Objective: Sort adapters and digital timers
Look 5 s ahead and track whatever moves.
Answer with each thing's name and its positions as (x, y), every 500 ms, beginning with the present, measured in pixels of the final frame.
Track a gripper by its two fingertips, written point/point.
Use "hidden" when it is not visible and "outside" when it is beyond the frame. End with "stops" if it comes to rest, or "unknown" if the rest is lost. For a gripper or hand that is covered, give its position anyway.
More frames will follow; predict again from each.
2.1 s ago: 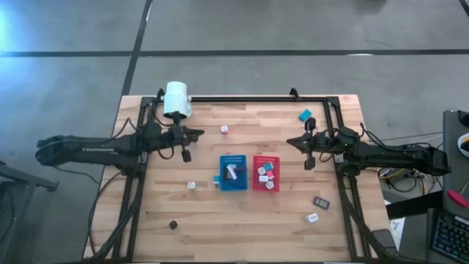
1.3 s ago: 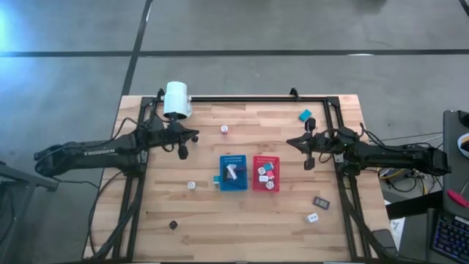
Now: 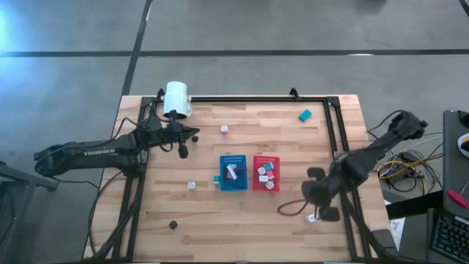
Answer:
white power adapter: (312, 218) hidden hidden hidden hidden (292, 166) (306, 148) (310, 148) (306, 146) (299, 146) (288, 148)
robot's right gripper: (311, 202)/(311, 202) (309, 221)/(307, 213) (318, 226)/(314, 213) (316, 223)/(312, 212) (311, 219)/(309, 214) (280, 195)/(278, 189) (298, 152)/(298, 146) (302, 151)/(303, 145) (298, 148)/(299, 143) (292, 149)/(293, 144) (281, 148)/(282, 143)

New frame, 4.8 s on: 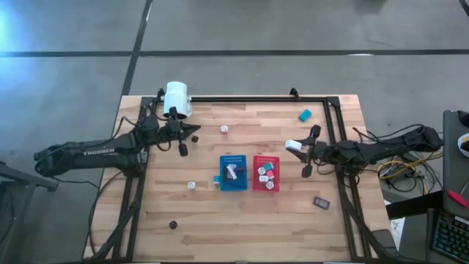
white power adapter: (294, 145) (280, 152) (267, 159) (260, 164) stops
robot's right gripper: (287, 148)/(288, 143) (269, 154)/(270, 149) (260, 164)/(260, 159) (263, 167)/(263, 162) (264, 169)/(263, 161) (265, 162)/(266, 153) (284, 152)/(286, 143) (303, 150)/(303, 149) (306, 150)/(306, 150) (304, 152)/(304, 152) (301, 148)/(301, 148)

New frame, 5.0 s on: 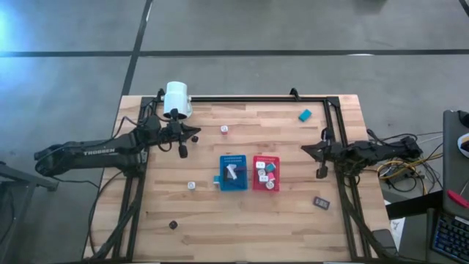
robot's right gripper: (301, 148)/(301, 148) (300, 146)/(300, 146) (301, 145)/(301, 145) (299, 139)/(299, 139) (299, 126)/(299, 126) (316, 111)/(316, 111) (315, 137)/(315, 137) (318, 170)/(318, 170) (312, 197)/(313, 191) (318, 210)/(319, 197) (318, 211)/(320, 198)

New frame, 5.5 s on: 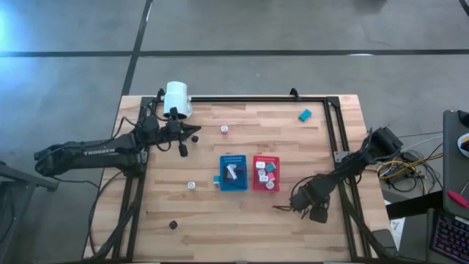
dark digital timer: hidden hidden hidden (263, 173) (259, 171) (253, 169) (248, 166) (244, 164) stops
robot's left gripper: (201, 127)/(201, 128) (201, 128)/(201, 128) (201, 128)/(201, 128) (201, 128)/(201, 128) (205, 142)/(205, 143) (213, 145)/(214, 155) (232, 155)/(232, 166) (244, 155)/(244, 166) (250, 152)/(248, 162) (247, 146)/(245, 157) (246, 156)/(243, 163)
robot's right gripper: (323, 210)/(325, 196) (322, 208)/(322, 202) (298, 204)/(298, 198) (270, 179)/(269, 172) (256, 172)/(254, 166) (251, 172)/(249, 166) (248, 165)/(246, 158) (247, 165)/(244, 159) (240, 168)/(237, 162) stops

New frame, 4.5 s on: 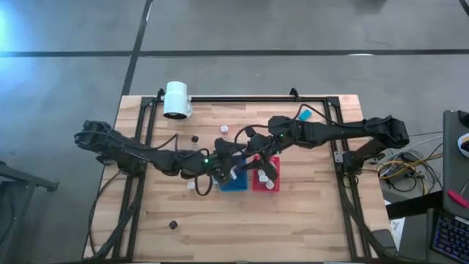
dark digital timer: (240, 163) (241, 164) (241, 164) (229, 166) (215, 164) (208, 164) (199, 164) (194, 163) (203, 164) (224, 172) (235, 175)
robot's left gripper: (247, 146)/(245, 157) (246, 156)/(243, 163) (246, 159)/(243, 166) (237, 160)/(235, 171) (217, 153)/(217, 168) (215, 155)/(215, 170) (204, 155)/(204, 171) (198, 155)/(198, 171) (209, 153)/(208, 169) (234, 166)/(231, 180) (233, 170)/(231, 184)
robot's right gripper: (242, 168)/(239, 162) (241, 167)/(238, 161) (241, 167)/(237, 159) (245, 156)/(243, 143) (262, 149)/(262, 138) (282, 154)/(282, 143) (294, 150)/(295, 142) (301, 147)/(301, 147) stops

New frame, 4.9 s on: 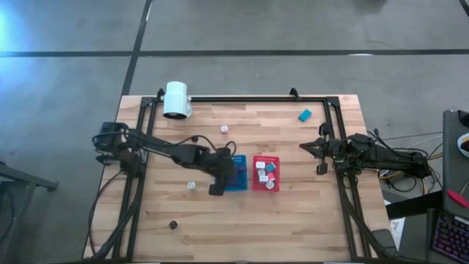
robot's left gripper: (233, 169)/(231, 183) (232, 169)/(229, 183) (233, 168)/(228, 183) (213, 151)/(211, 165) (188, 148)/(188, 148) (185, 147)/(185, 148) (180, 132)/(180, 132) (193, 136)/(193, 137) (222, 126)/(223, 134) (224, 123)/(224, 132) (224, 124)/(224, 136)

